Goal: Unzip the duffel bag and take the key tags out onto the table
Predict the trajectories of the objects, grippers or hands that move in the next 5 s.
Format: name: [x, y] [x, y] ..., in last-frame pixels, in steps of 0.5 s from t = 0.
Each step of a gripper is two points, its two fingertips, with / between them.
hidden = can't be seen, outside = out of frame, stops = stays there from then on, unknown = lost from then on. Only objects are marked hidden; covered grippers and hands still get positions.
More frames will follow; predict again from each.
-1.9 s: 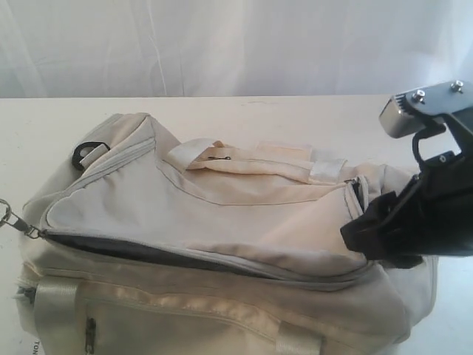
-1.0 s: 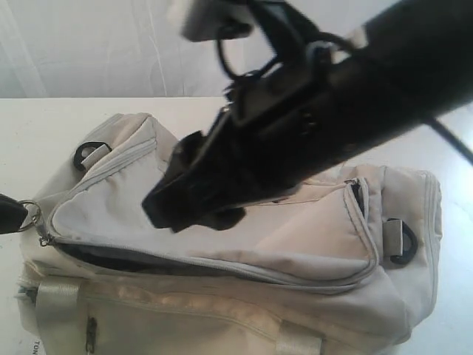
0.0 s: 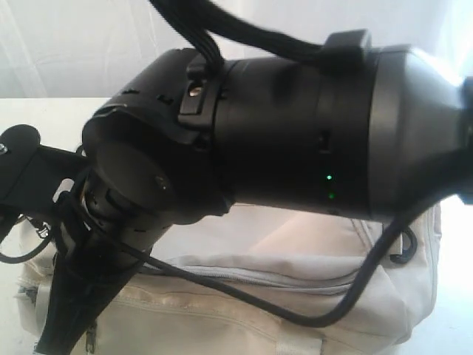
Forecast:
robot's left gripper: [7, 204]/[10, 207] [13, 222]/[17, 225] [36, 220]/[40, 222] [60, 174]/[64, 176] [84, 158]/[88, 159] [86, 124]/[90, 125] [95, 113]/[100, 115] [98, 102]/[104, 102] [75, 99]/[119, 105] [48, 70]/[97, 87] [53, 174]/[81, 185]
robot's right gripper: [80, 279]/[89, 261] [101, 285]/[104, 281] [124, 306]/[127, 302] [127, 313]/[130, 308] [122, 317]/[125, 313] [113, 322]/[116, 317] [113, 320]/[116, 316] [112, 315]/[115, 310] [110, 333]/[112, 329] [99, 354]/[115, 330] [189, 308]/[216, 237]

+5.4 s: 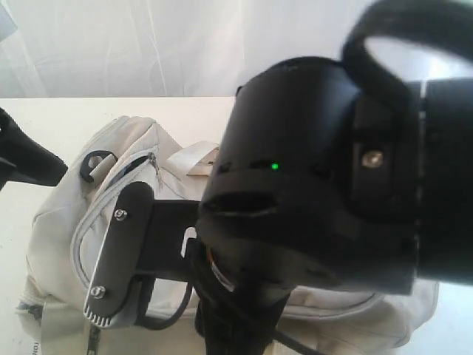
beige duffel bag: [228, 247] [226, 244] [228, 244] [228, 244] [228, 244] [228, 242] [228, 239] stops
robot's left gripper: [60, 169]/[63, 170] [65, 167]/[67, 169] [65, 167]/[68, 168] [66, 167]/[68, 168] [66, 167]/[68, 168] [66, 167]/[68, 168] [69, 166]/[72, 167] [69, 166]/[72, 167] [70, 168]/[72, 169] [69, 170]/[72, 171] [68, 174]/[71, 175]
robot's right gripper: [225, 325]/[234, 270] [229, 247]/[230, 243] [242, 261]/[242, 257] [247, 280]/[251, 256] [252, 245]/[252, 242] [240, 119]/[240, 116] [278, 64]/[280, 63] [263, 117]/[297, 85] [248, 123]/[284, 106] [229, 174]/[248, 166] [176, 112]/[194, 109]

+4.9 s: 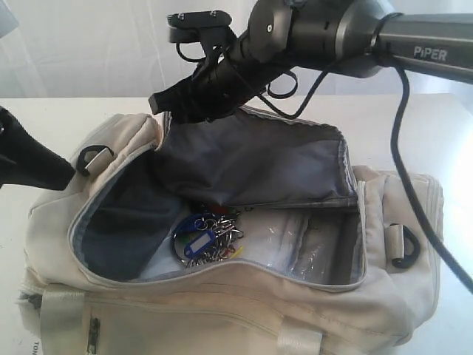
beige duffel bag: [228, 237] [228, 237] [228, 237] [228, 237] [228, 236] [207, 236] [164, 236] [139, 237] [142, 238] stops
ring of colourful key tags: [208, 237] [208, 237] [208, 237] [208, 237] [208, 237] [199, 229] [166, 224] [138, 230] [136, 236] [136, 238] [136, 242]
robot's left gripper: [69, 172]/[71, 173] [64, 169]/[66, 170] [69, 123]/[71, 124] [59, 127]/[66, 127] [68, 181]/[103, 174] [65, 168]/[74, 164] outside outside outside/[13, 166] outside [95, 224]/[97, 225]
robot's right gripper: [175, 119]/[193, 115] [237, 95]/[255, 89] [332, 178]/[341, 171] [332, 188]/[342, 182] [332, 186]/[342, 179] [331, 182]/[340, 175] [331, 182]/[340, 175] [331, 182]/[340, 175] [332, 185]/[342, 178] [284, 166]/[294, 160] [167, 308]/[167, 308]

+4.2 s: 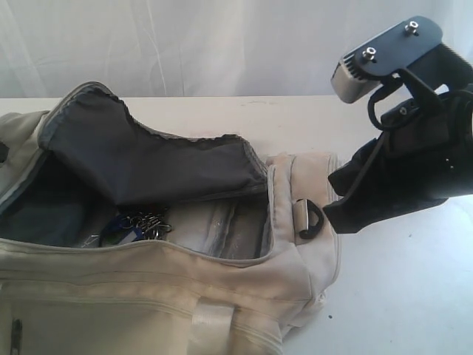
ring of colourful key tags: [136, 236] [136, 240] [136, 244] [136, 248] [139, 249] [143, 250] [146, 251] [159, 244] [172, 236] [185, 228] [205, 188]
robot's left gripper: outside/[11, 154] [17, 79]/[19, 78] [92, 235]/[94, 236] [82, 242]/[84, 243] outside outside outside outside outside outside outside
robot's right gripper: [332, 185]/[341, 179] [232, 153]/[232, 153] [168, 341]/[168, 341] [125, 198]/[125, 198] [120, 239]/[161, 223] [110, 257]/[161, 238] [148, 255]/[171, 241] [170, 223]/[188, 210] [184, 218]/[201, 204] [181, 187]/[198, 174] [193, 151]/[211, 136]

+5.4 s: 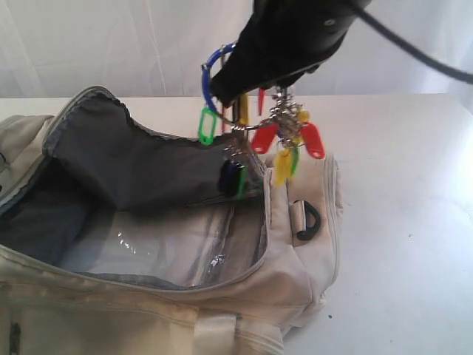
ring of colourful key tags: [259, 126] [389, 165] [421, 216] [392, 267] [384, 284] [379, 289] [377, 288] [377, 284] stops
robot's left gripper: outside outside outside [1, 191]/[4, 192] [3, 191]/[6, 191] [3, 190]/[7, 191] [3, 190]/[7, 191] [4, 190]/[8, 191] [7, 178]/[10, 179] [8, 167]/[11, 169] [7, 166]/[10, 167]
robot's right gripper: [257, 81]/[278, 63] [426, 52]/[455, 33] [450, 213]/outside [394, 233]/[416, 224] [371, 252]/[391, 248] [357, 256]/[376, 254] [356, 248]/[376, 246] [368, 238]/[404, 232] [416, 230]/[416, 230] [443, 193]/[443, 193] [443, 192]/[443, 192]

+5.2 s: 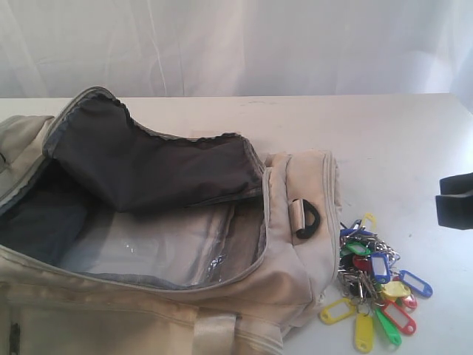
robot's right gripper: [443, 192]/[443, 192] [443, 192]/[443, 192] [442, 192]/[443, 192] [442, 192]/[443, 192] [442, 192]/[443, 192] [442, 192]/[443, 192] [442, 192]/[443, 192] [442, 192]/[443, 192] [442, 192]/[443, 192] [460, 181]/[461, 181] outside

